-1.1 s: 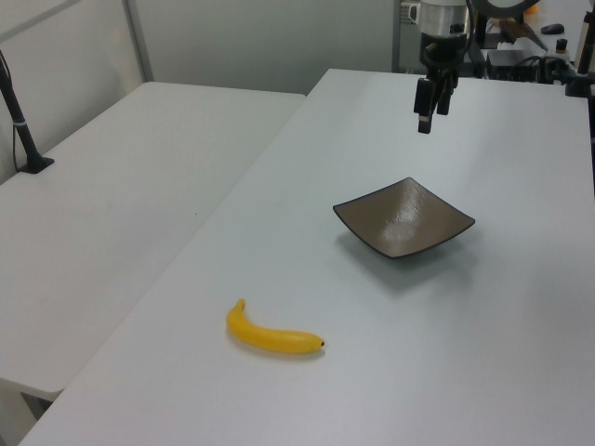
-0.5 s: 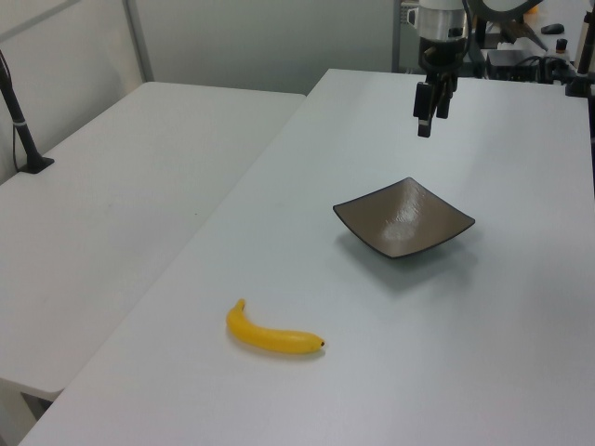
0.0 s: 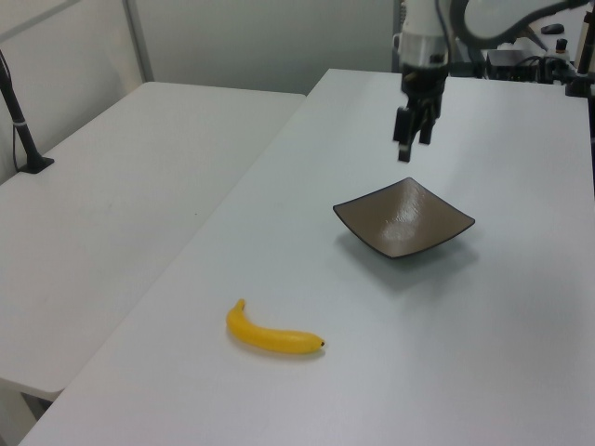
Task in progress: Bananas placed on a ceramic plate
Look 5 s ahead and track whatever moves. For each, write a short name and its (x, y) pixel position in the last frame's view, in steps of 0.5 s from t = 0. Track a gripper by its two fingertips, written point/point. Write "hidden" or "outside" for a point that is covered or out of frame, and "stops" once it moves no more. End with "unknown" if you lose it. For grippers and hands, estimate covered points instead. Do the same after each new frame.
yellow banana: (270, 336) (270, 336) (270, 336) (270, 336) (268, 333) (264, 322) (292, 271) (354, 216) (396, 203) (399, 224) (405, 223)
gripper: (424, 146)/(405, 163) (361, 210)/(334, 222) (315, 274)/(282, 288) (288, 325)/(256, 342) (277, 336)/(255, 350) (263, 329)/(253, 335) (285, 274)/(276, 280) (357, 213)/(351, 221) (400, 190)/(389, 207) (406, 165)/(392, 190) (426, 123)/(412, 145)

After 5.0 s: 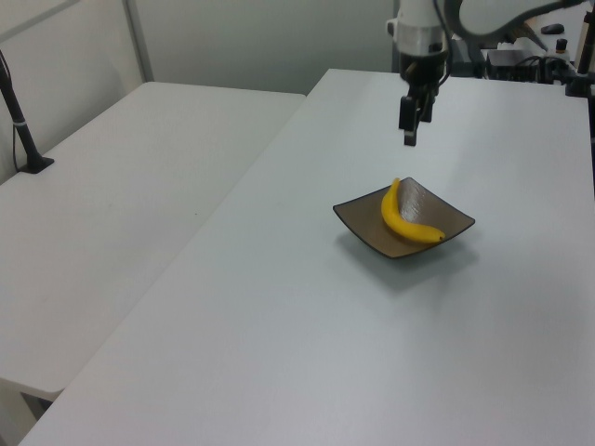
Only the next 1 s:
gripper: (427, 122)/(412, 145) (443, 106)/(430, 126) (447, 100)/(433, 118)

